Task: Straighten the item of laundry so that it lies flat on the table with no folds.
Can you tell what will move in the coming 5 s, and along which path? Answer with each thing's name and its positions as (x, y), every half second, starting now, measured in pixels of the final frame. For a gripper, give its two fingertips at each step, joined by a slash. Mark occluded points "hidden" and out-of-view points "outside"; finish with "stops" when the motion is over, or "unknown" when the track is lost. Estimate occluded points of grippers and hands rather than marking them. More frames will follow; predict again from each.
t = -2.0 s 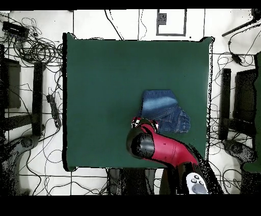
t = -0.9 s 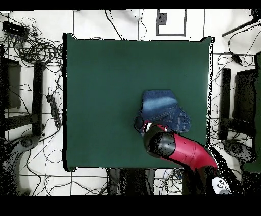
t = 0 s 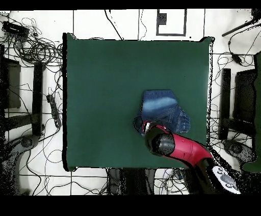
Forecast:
gripper: (148, 124)/(155, 125) (147, 124)/(154, 126) (146, 124)/(153, 125) (147, 125)/(154, 126) (146, 121)/(153, 122) (145, 117)/(153, 119) (150, 118)/(151, 119) (151, 118)/(151, 118) (150, 114)/(150, 114) (154, 117)/(154, 117) (158, 117)/(158, 117)

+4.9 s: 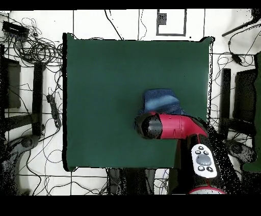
blue denim jeans: (162, 112) (162, 112) (160, 112) (158, 112) (155, 112) (153, 112) (152, 113) (152, 113) stops
gripper: (157, 118)/(157, 118) (157, 116)/(157, 116) (154, 116)/(154, 116) (148, 114)/(148, 114) (144, 113)/(144, 113) (141, 112)/(141, 112) (142, 112)/(142, 112) (141, 113)/(141, 113) stops

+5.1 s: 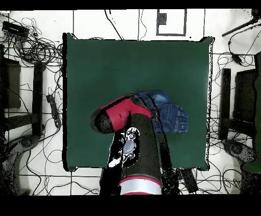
blue denim jeans: (150, 113) (146, 112) (143, 112) (140, 112) (138, 112) (135, 112) (130, 112) (130, 112) (133, 112) (136, 112) (142, 111)
gripper: (139, 113)/(139, 113) (133, 112)/(133, 112) (124, 113)/(124, 113) (121, 116)/(121, 116) (120, 116)/(120, 116) (117, 115)/(117, 115) (112, 113)/(112, 113) (112, 112)/(112, 112) (108, 110)/(115, 108) (112, 109)/(119, 108) (133, 99)/(141, 99)

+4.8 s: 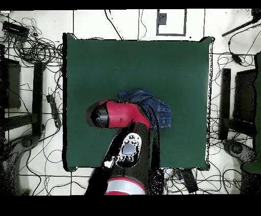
blue denim jeans: (140, 111) (144, 110) (144, 110) (143, 110) (139, 113) (136, 114) (133, 115) (130, 116) (133, 114) (139, 108) (140, 107)
gripper: (122, 104)/(130, 103) (146, 97)/(154, 99) (147, 102)/(147, 102) (143, 103)/(143, 103) (131, 109)/(131, 109) (126, 108)/(126, 108) (123, 106)/(123, 106) (118, 106)/(118, 106) (123, 102)/(123, 102) (141, 96)/(141, 96) (140, 95)/(140, 95)

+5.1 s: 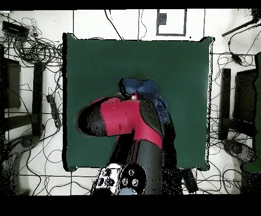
blue denim jeans: (139, 107) (136, 108) (139, 109) (140, 109) (138, 109) (136, 108) (135, 107) (133, 107) stops
gripper: (136, 95)/(136, 95) (124, 102)/(124, 102) (132, 113)/(132, 113) (132, 119)/(132, 119) (125, 113)/(125, 113) (122, 104)/(122, 104) (115, 98)/(115, 98) (109, 99)/(109, 99) (107, 99)/(107, 99) (107, 97)/(107, 97) (107, 95)/(107, 95)

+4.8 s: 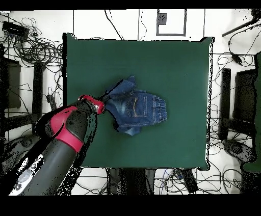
blue denim jeans: (133, 107) (130, 107) (127, 106) (126, 105) stops
gripper: (107, 96)/(107, 96) (104, 92)/(111, 96) (105, 92)/(112, 96) (121, 83)/(128, 87) (144, 84)/(152, 89) (142, 97)/(149, 101) (139, 100)/(147, 104) (144, 107)/(152, 110) (144, 111)/(152, 114) (141, 113)/(147, 114) (144, 113)/(144, 113)

